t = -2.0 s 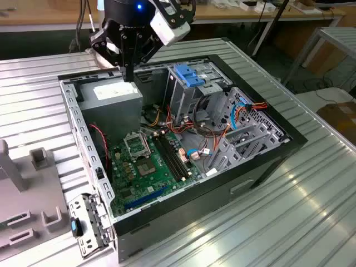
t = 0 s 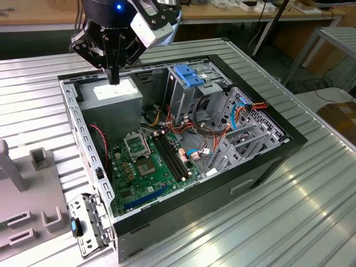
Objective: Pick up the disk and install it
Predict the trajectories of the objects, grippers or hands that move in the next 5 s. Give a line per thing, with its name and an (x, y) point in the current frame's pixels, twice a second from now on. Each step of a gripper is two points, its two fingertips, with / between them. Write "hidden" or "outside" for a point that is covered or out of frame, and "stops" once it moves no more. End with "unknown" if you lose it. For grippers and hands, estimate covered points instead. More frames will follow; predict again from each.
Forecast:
gripper: (116, 83)/(116, 83) (113, 83)/(112, 83) (109, 84)/(109, 84) (107, 84)/(106, 84) (103, 85)/(103, 85) (101, 85)/(100, 86) (98, 86)/(98, 86) (95, 86)/(95, 86) (93, 87)/(92, 87) (90, 87)/(90, 87) (88, 88)/(88, 88)

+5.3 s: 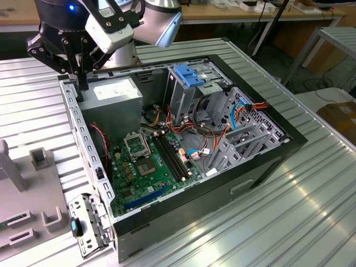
gripper: (86, 88)/(86, 88) (83, 89)/(83, 89) (80, 89)/(80, 89) (78, 90)/(77, 90) (76, 90)/(76, 90) (75, 90)/(74, 90) (73, 91)/(73, 91) (71, 91)/(70, 91) (69, 91)/(68, 91) (66, 92)/(66, 92) (63, 93)/(62, 93)

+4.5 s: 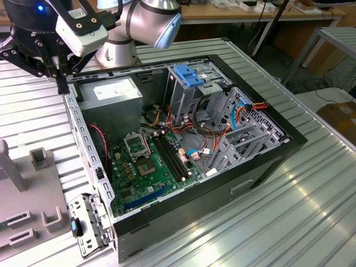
gripper: (66, 92)/(66, 92) (63, 93)/(62, 93) (60, 93)/(60, 93) (58, 93)/(58, 93) (58, 93)/(57, 94) (57, 94)/(56, 94) (56, 94)/(55, 94) (53, 94)/(53, 94) (50, 95)/(49, 95) (46, 96)/(45, 96) (41, 97)/(41, 97)

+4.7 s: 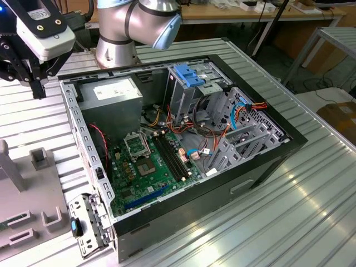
gripper: (43, 96)/(43, 96) (40, 97)/(39, 97) (37, 97)/(37, 97) (34, 98)/(34, 98) (31, 98)/(30, 99) (28, 99)/(28, 99) (23, 100)/(23, 100) (21, 100)/(20, 100) (17, 101)/(17, 101) (14, 102)/(14, 102) (11, 102)/(10, 102)

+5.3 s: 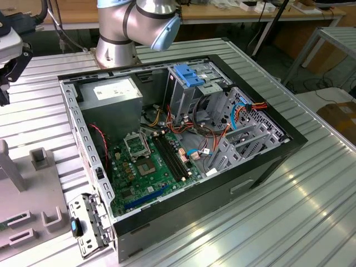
gripper: (6, 103)/(5, 103) outside outside outside outside outside outside outside outside stops

